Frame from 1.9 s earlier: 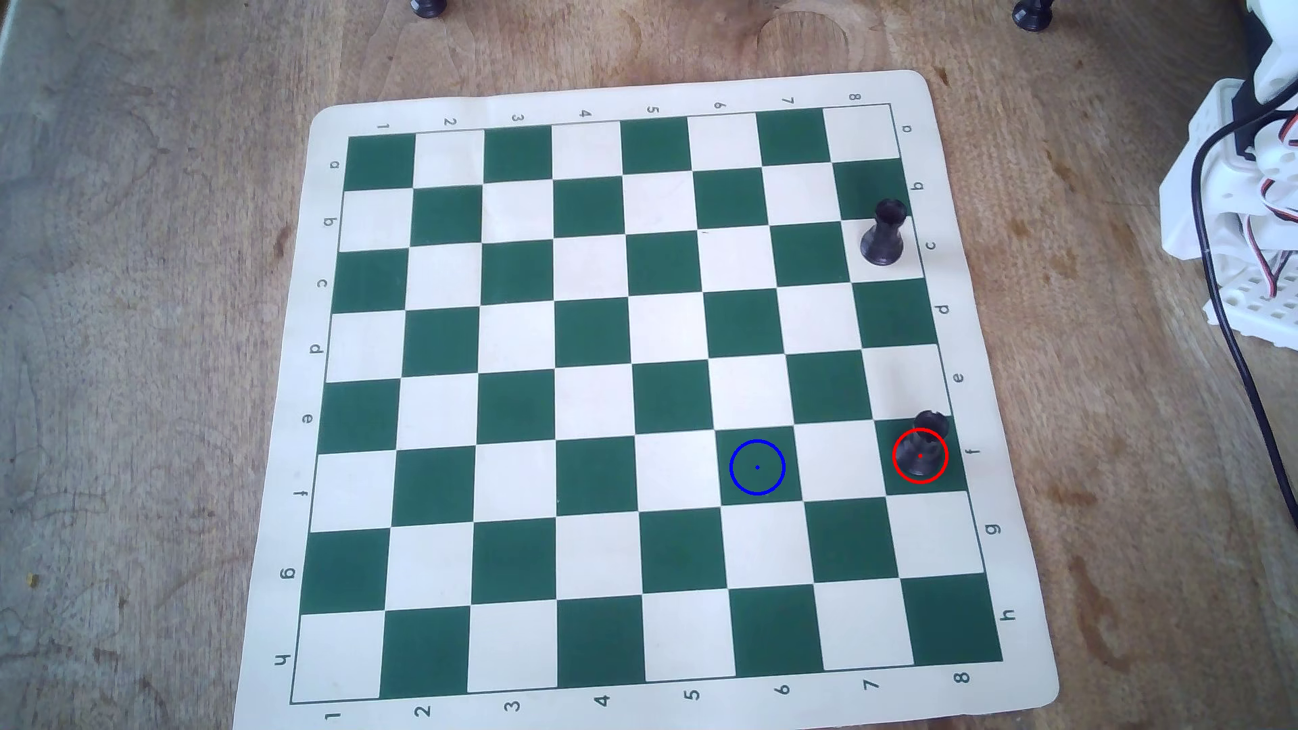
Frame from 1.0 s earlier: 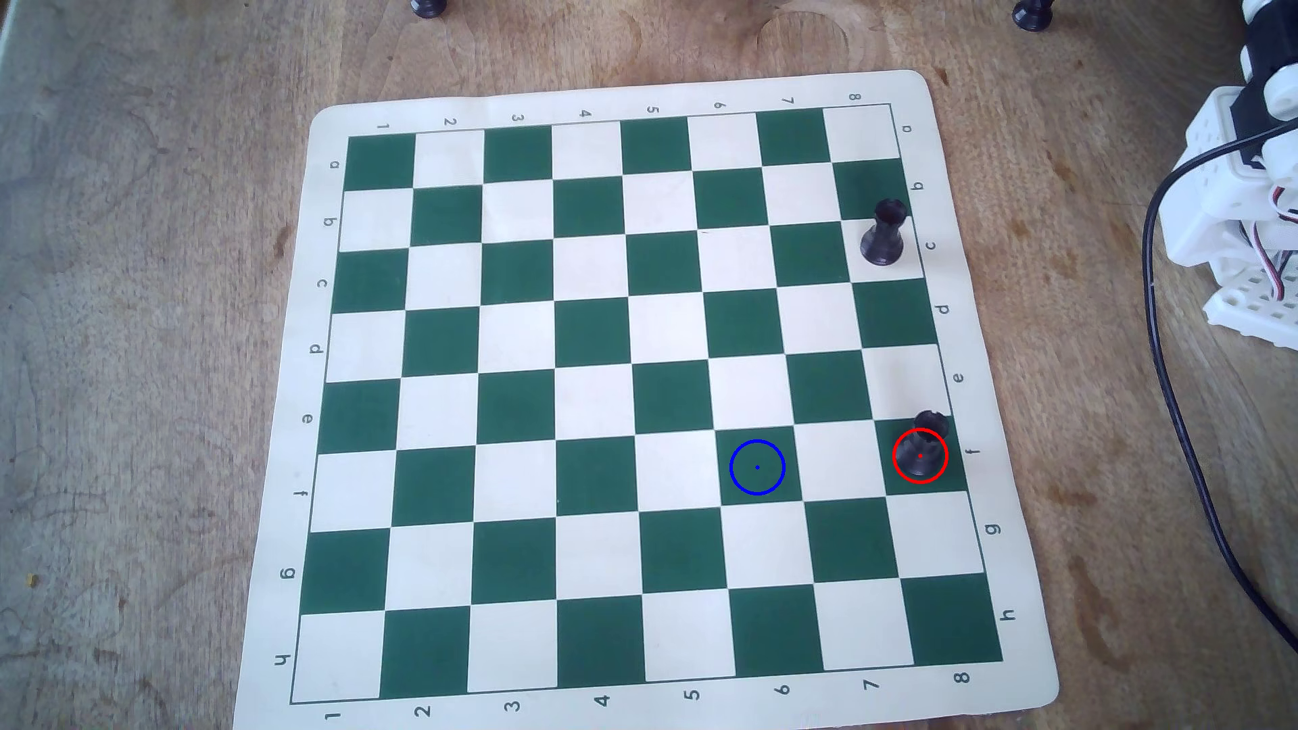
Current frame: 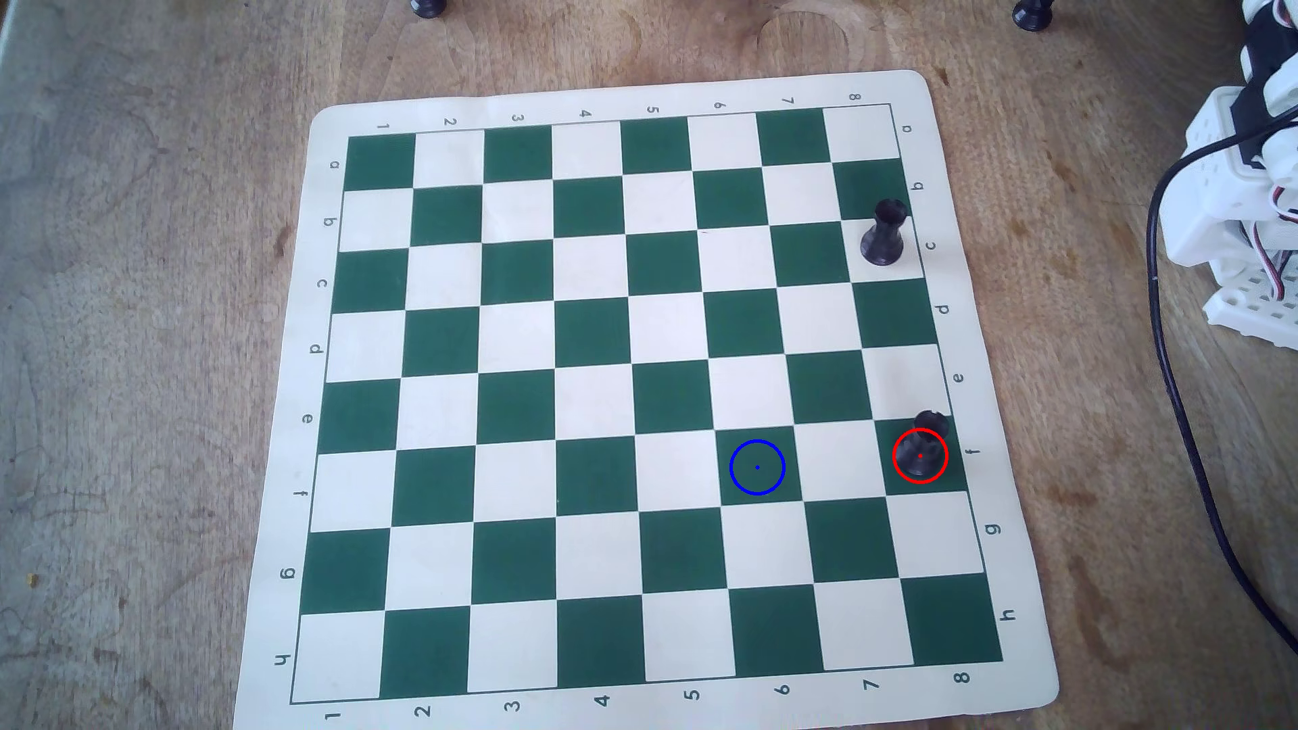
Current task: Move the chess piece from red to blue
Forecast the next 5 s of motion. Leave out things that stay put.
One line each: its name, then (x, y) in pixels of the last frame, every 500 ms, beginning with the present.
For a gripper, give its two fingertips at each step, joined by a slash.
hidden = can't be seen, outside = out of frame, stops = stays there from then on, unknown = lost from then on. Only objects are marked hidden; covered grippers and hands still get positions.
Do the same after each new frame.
gripper: outside outside outside outside (1057, 136)/(1040, 103) (1115, 226)/(1087, 171) (1018, 372)/(995, 325) (973, 414)/(957, 378) (947, 446)/(935, 419) (912, 452)/(903, 429) (914, 453)/(908, 437)

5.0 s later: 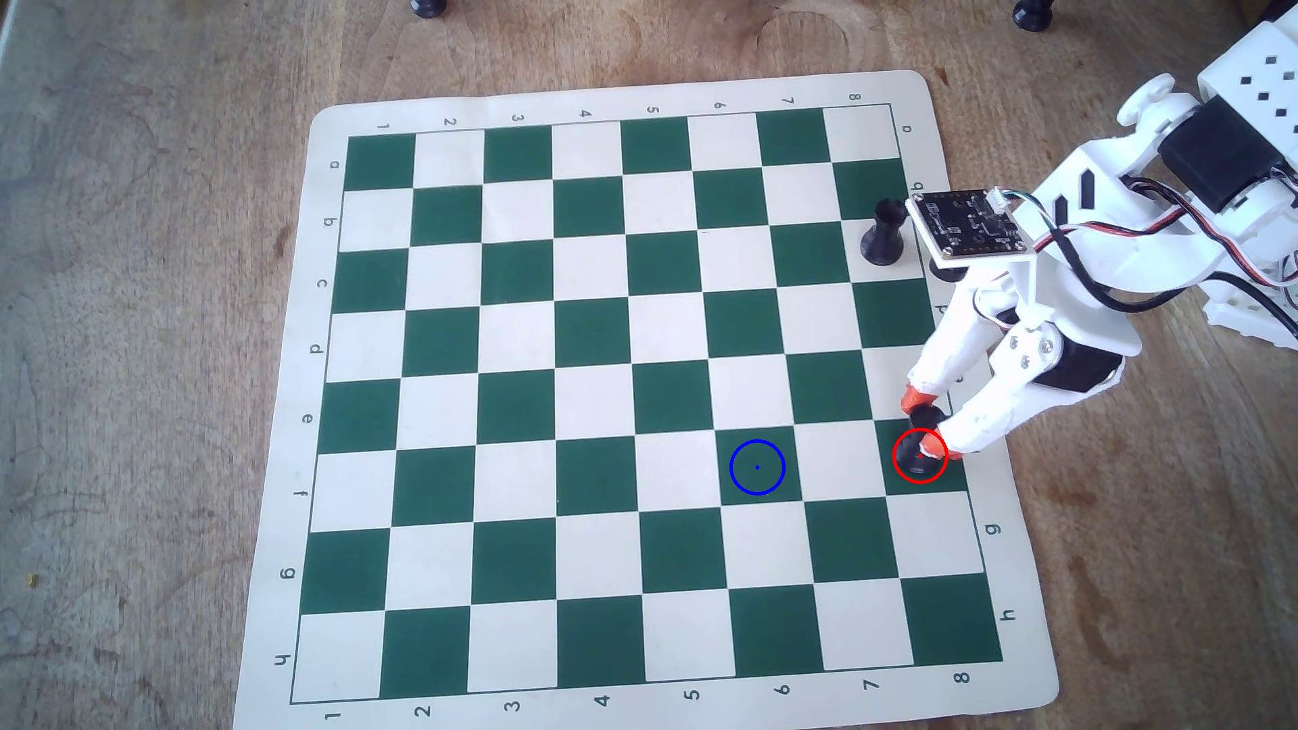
black chess rook: (921, 440) (943, 412) (898, 383) (823, 408) (748, 432) (755, 448) (756, 458) stops
gripper: (914, 453)/(908, 437) (938, 426)/(932, 411) (890, 399)/(883, 381) (755, 433)/(753, 416) (735, 445)/(733, 428) (741, 463)/(740, 446) (742, 476)/(741, 459) (741, 477)/(735, 425) (795, 446)/(788, 396) (765, 308)/(765, 307) (759, 25)/(759, 25)

